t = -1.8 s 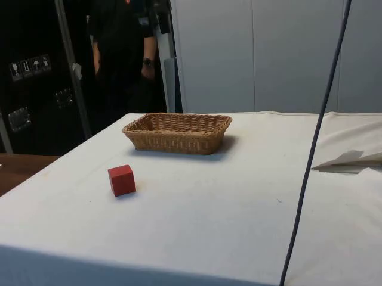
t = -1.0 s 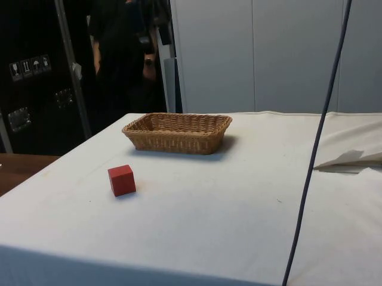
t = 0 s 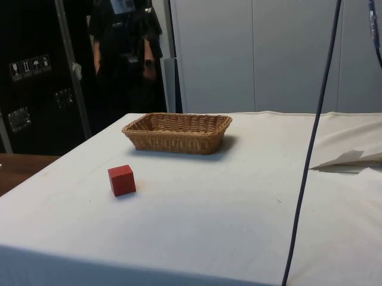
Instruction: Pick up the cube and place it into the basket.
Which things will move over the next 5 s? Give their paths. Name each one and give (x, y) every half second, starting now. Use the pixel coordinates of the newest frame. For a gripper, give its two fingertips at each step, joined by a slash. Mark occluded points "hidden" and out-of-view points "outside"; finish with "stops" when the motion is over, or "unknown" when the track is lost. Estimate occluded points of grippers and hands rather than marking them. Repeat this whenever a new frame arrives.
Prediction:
robot gripper: (135, 71)/(158, 58) (134, 77)/(159, 64) (127, 89)/(152, 74) (115, 104)/(142, 88) (105, 120)/(132, 103) (98, 136)/(125, 118) (96, 151)/(124, 133) (96, 165)/(126, 147) (97, 177)/(129, 159) (99, 186)/(134, 168) (100, 190)/(136, 172)

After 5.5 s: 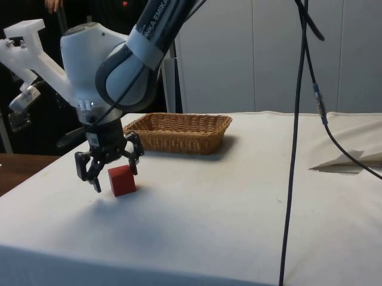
red cube: (122, 181) (120, 181) (117, 177) (119, 168) (129, 158) (140, 148) (150, 135) (153, 116) (159, 102) (168, 97) (173, 100)
robot gripper: (98, 192)/(135, 175) (103, 192)/(132, 176) (106, 187)/(127, 173) (108, 179)/(129, 165) (118, 169)/(137, 155) (128, 160)/(147, 144) (139, 148)/(157, 132) (142, 127)/(159, 113) (147, 112)/(164, 99) (157, 107)/(173, 94) (164, 110)/(178, 97)

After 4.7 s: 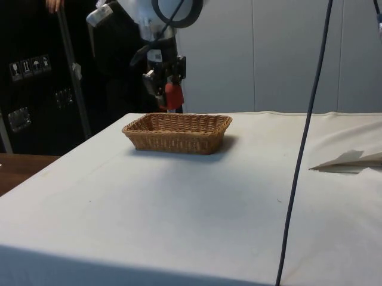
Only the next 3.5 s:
red cube: (173, 96) (174, 103) (176, 110) (177, 117) (175, 121) (172, 125) stops
robot gripper: (162, 106)/(177, 93) (165, 113)/(179, 100) (167, 119)/(180, 108) (169, 126)/(182, 115) (165, 128)/(181, 117) (161, 130)/(180, 119) (159, 129)/(178, 118) (155, 116)/(175, 105)

